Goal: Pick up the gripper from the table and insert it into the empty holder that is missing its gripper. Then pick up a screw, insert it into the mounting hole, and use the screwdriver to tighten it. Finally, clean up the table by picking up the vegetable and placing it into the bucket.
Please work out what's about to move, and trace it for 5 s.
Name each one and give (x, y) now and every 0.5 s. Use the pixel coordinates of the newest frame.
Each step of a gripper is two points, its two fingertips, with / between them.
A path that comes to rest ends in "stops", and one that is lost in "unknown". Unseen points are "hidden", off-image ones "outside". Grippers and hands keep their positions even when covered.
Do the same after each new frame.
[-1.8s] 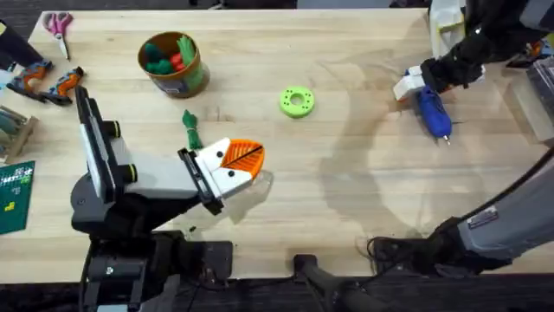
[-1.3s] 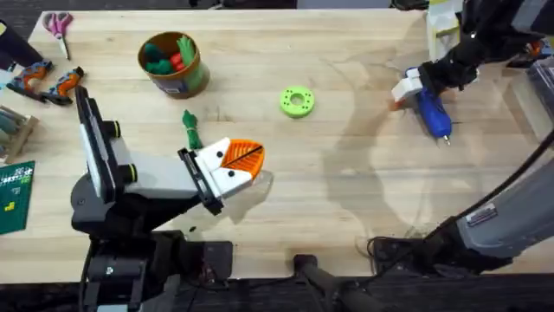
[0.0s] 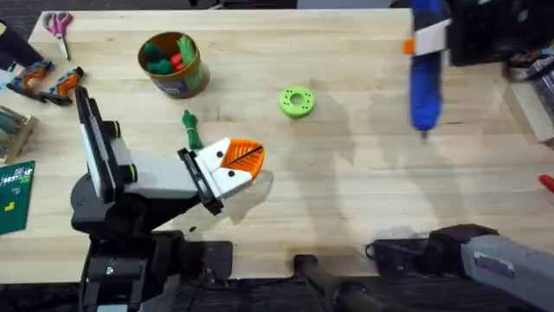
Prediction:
blue electric screwdriver: (426, 59) (324, 40) (230, 33) (175, 45) (165, 59) (158, 69) (156, 72) (153, 75) (153, 74) (153, 74) (162, 70)
robot's right gripper: (418, 48)/(418, 48) outside outside (116, 15)/(116, 15) (131, 54)/(131, 54) (139, 65)/(139, 65) (136, 65)/(136, 65) (135, 74)/(135, 74) (135, 74)/(135, 74) (135, 74)/(135, 74) (144, 70)/(144, 70)

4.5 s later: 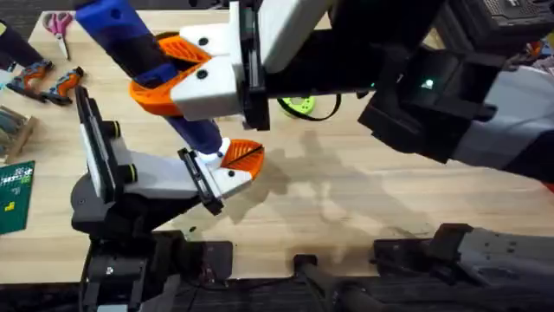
blue electric screwdriver: (153, 74) (162, 70) (158, 62) (160, 65) (166, 69) (168, 72) (168, 74) (168, 76) (170, 77) (172, 78) (164, 55)
robot's right gripper: (135, 74)/(135, 74) (144, 70)/(144, 70) (136, 60)/(136, 60) (139, 63)/(139, 63) (151, 62)/(151, 62) (147, 75)/(147, 75) (148, 76)/(148, 76) (149, 74)/(149, 74) (150, 75)/(150, 75) (154, 79)/(154, 79) (137, 45)/(137, 45)

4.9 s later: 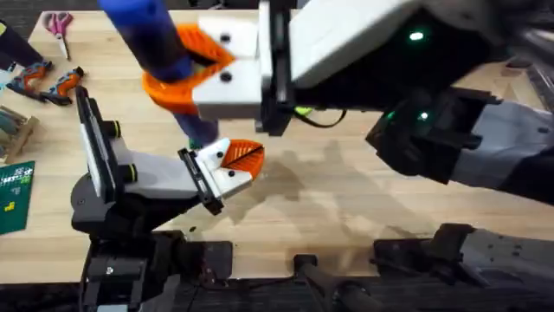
blue electric screwdriver: (166, 62) (219, 33) (296, 25) (342, 43) (349, 60) (351, 72) (353, 68) stops
robot's left gripper: (264, 149)/(264, 149) (264, 149)/(264, 149) (264, 149)/(264, 149) (264, 149)/(264, 149) (264, 149)/(264, 149) (264, 149)/(264, 149) (248, 127)/(277, 166) (204, 139)/(240, 139) (153, 111)/(202, 96) (165, 123)/(208, 109) (177, 134)/(214, 124)
robot's right gripper: (145, 59)/(145, 59) (167, 10)/(167, 10) (293, 8)/(293, 8) (342, 37)/(342, 37) (343, 63)/(343, 63) (337, 79)/(347, 44) (327, 79)/(352, 48) (342, 40)/(385, 21) (385, 38)/(437, 32) (391, 36)/(446, 31) (389, 38)/(443, 34)

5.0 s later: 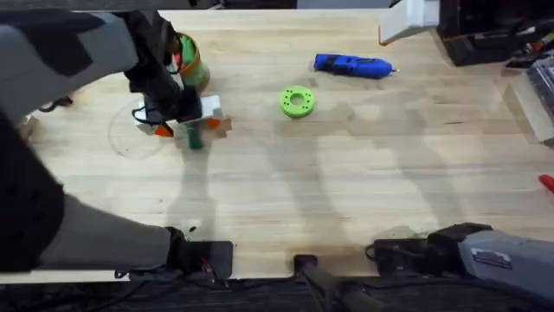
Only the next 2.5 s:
dark green toy vegetable: (191, 130) (193, 129) (176, 63) (159, 38) (161, 51) (170, 59)
robot's left gripper: (176, 134)/(213, 124) (197, 129)/(197, 129) (201, 79)/(201, 79) (159, 21)/(159, 21) (159, 43)/(159, 43) (148, 59)/(188, 49)

